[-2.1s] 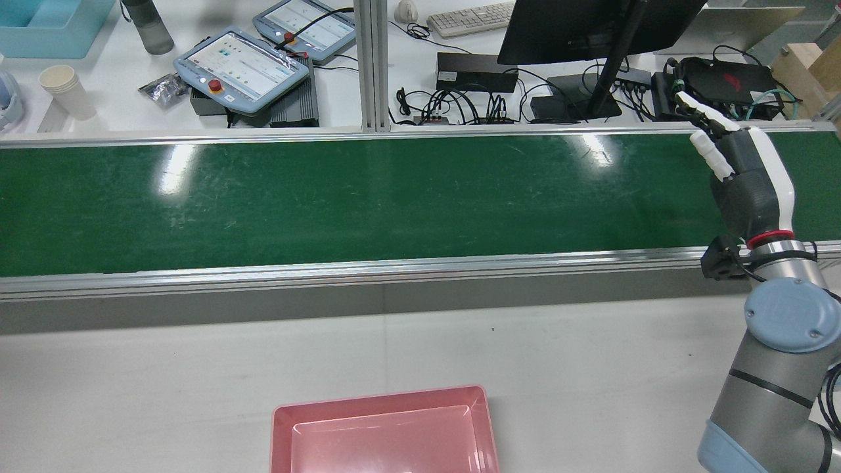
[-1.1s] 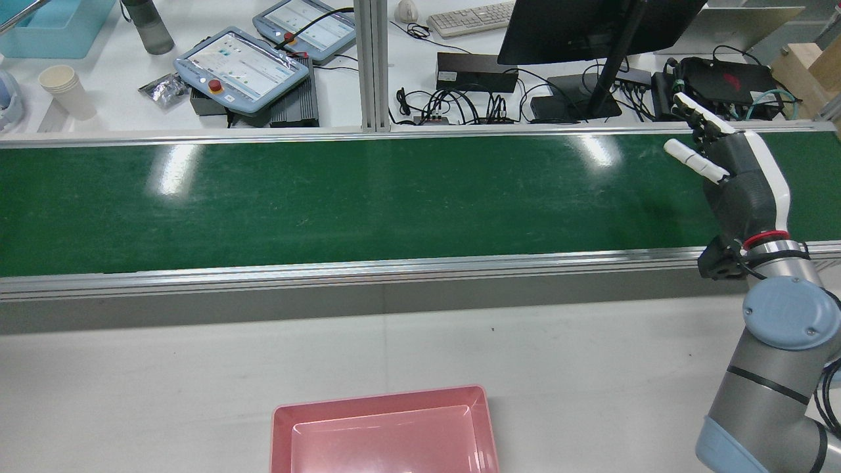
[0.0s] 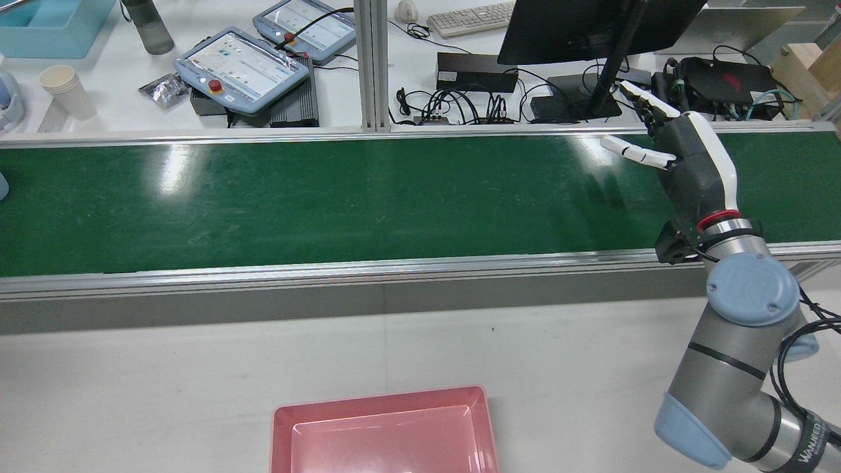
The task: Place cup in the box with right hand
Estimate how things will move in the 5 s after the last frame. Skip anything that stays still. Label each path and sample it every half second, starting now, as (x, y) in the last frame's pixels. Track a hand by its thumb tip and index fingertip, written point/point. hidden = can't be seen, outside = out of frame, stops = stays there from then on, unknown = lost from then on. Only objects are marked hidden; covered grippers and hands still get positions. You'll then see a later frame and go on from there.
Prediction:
blue plastic cup: (0, 183) (10, 169) (54, 165) (75, 164) (119, 162) (175, 160) (231, 159) (282, 157) (325, 156) (368, 155) (407, 153)
five-fingered robot right hand: (603, 141)/(622, 83) (571, 133)/(587, 79) (569, 132)/(586, 80) (578, 138)/(592, 86) (582, 148)/(595, 93) (572, 145)/(584, 93) (562, 143)/(574, 92) (555, 144)/(567, 93) (551, 151)/(565, 95) (548, 158)/(564, 98) (545, 163)/(562, 100)

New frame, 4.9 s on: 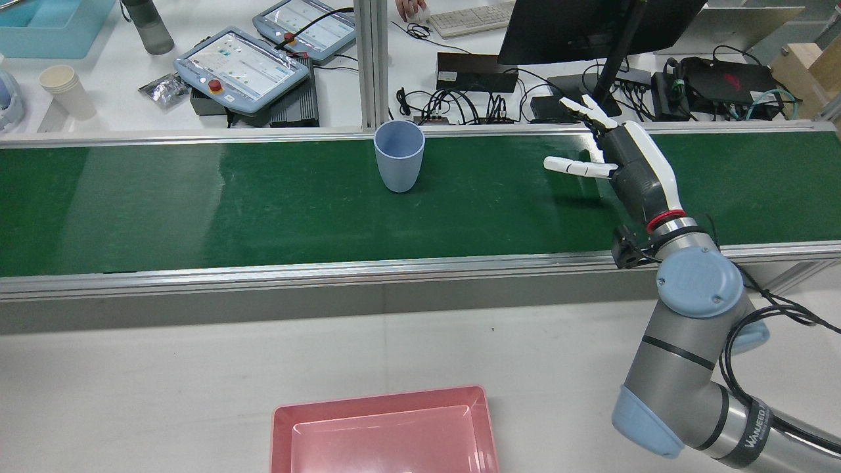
blue plastic cup: (399, 154) (427, 153) (468, 152) (513, 151) (556, 149) (595, 143) (634, 137) (670, 129) (644, 145) (479, 322) (430, 399)
five-fingered robot right hand: (545, 163)/(562, 100) (545, 162)/(562, 100) (546, 164)/(562, 104) (547, 166)/(562, 108) (554, 165)/(567, 110) (581, 151)/(590, 103) (609, 136)/(612, 97) (634, 121)/(632, 88) (610, 140)/(597, 105) (455, 323)/(429, 285) (404, 417)/(386, 367)

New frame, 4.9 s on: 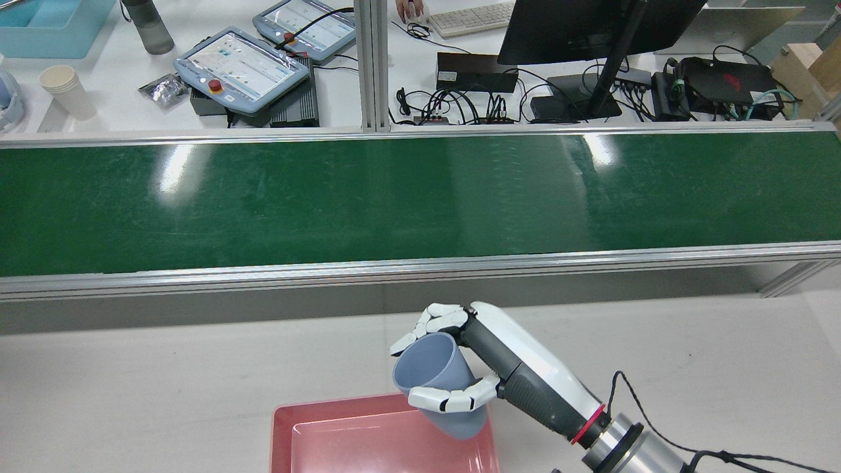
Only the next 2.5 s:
blue plastic cup: (440, 384) (406, 438) (407, 443) (411, 444) (408, 444) (403, 444)
five-fingered robot right hand: (410, 397)/(392, 351) (391, 466)/(372, 404) (435, 457)/(380, 348) (540, 347)/(458, 239) (681, 229)/(583, 138) (776, 166)/(680, 92)

